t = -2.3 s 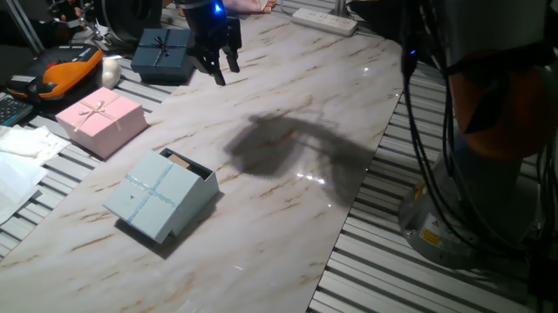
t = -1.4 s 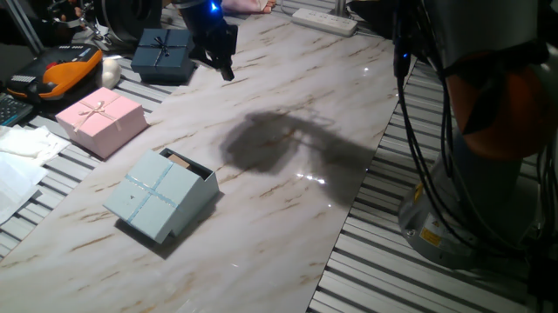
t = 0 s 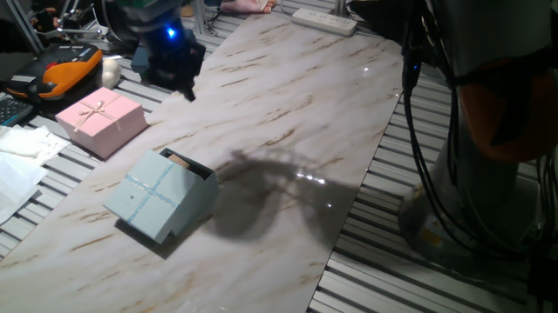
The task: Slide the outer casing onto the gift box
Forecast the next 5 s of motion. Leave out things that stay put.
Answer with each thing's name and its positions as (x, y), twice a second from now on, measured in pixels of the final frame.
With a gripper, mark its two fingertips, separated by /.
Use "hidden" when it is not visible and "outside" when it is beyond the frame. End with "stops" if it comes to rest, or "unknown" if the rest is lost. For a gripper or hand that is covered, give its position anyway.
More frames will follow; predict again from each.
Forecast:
black robot gripper: (190, 101)/(194, 98) (181, 112)/(185, 110) (181, 112)/(185, 110) (181, 111)/(186, 110) (179, 114)/(183, 111) (155, 135)/(159, 132) (144, 162)/(147, 159) (131, 188)/(135, 185) (124, 207)/(128, 203) (123, 215)/(128, 211) (125, 222)/(130, 218)

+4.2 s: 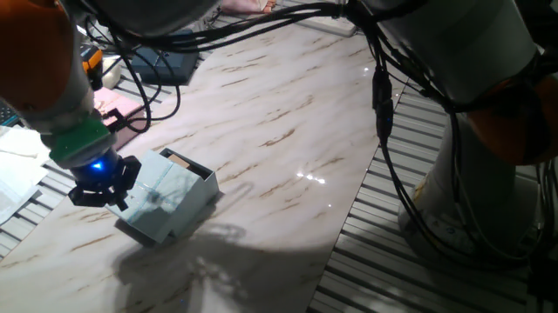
light blue gift box lid: (153, 195) (153, 195) (153, 195) (153, 195) (153, 194) (154, 193) (154, 192) (156, 190) (157, 190) (157, 189) (162, 187)
black robot gripper: (122, 210)/(126, 207) (124, 217)/(128, 214) (126, 224)/(130, 221) (128, 231)/(133, 228) (129, 231)/(133, 228) (129, 231)/(134, 227) (130, 230)/(134, 227) (131, 228)/(135, 224) (131, 225)/(135, 222) (131, 228)/(135, 224) (136, 224)/(140, 221)

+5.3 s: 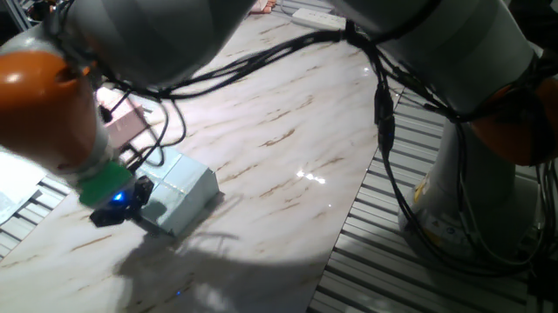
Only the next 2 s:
black robot gripper: (139, 221)/(144, 217) (139, 214)/(143, 210) (137, 200)/(141, 197) (143, 174)/(148, 171) (150, 148)/(154, 145)

